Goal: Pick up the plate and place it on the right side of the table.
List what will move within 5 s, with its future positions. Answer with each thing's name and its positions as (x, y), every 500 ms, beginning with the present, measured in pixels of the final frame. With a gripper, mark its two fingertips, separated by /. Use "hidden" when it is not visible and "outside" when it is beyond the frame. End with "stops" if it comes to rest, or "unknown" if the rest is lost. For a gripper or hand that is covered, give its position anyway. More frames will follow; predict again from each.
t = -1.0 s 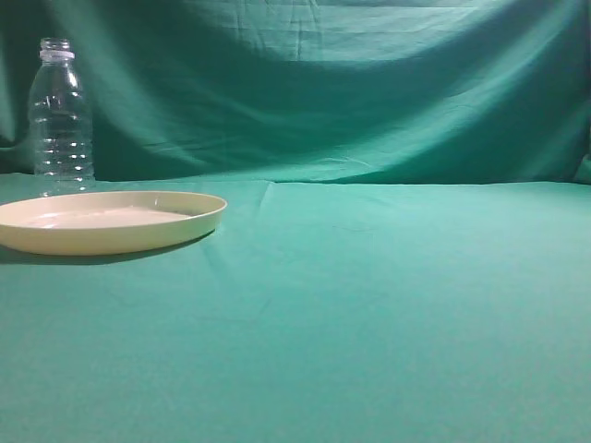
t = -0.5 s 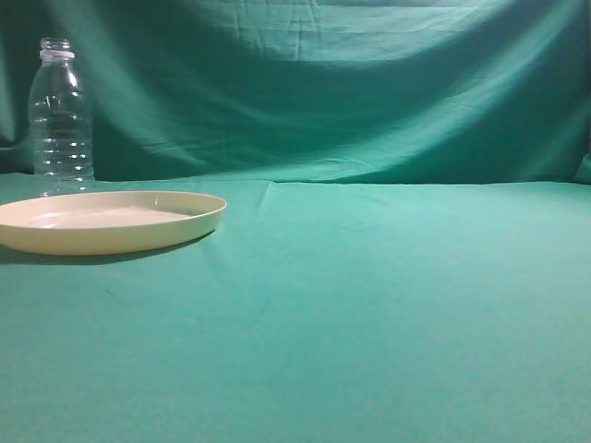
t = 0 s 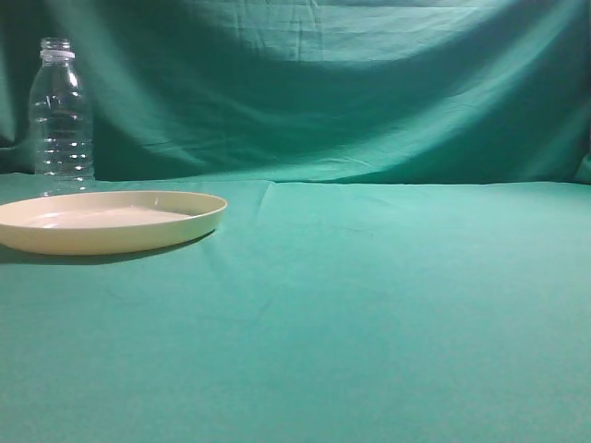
cream round plate: (107, 222) (107, 222) (107, 222) (107, 222) (107, 222) (106, 223) (124, 204) (222, 121) (380, 70) (510, 162) (571, 223)
black robot gripper: outside outside outside outside outside (178, 211)/(232, 210) (210, 183)/(234, 182) (238, 128)/(250, 123) outside outside outside

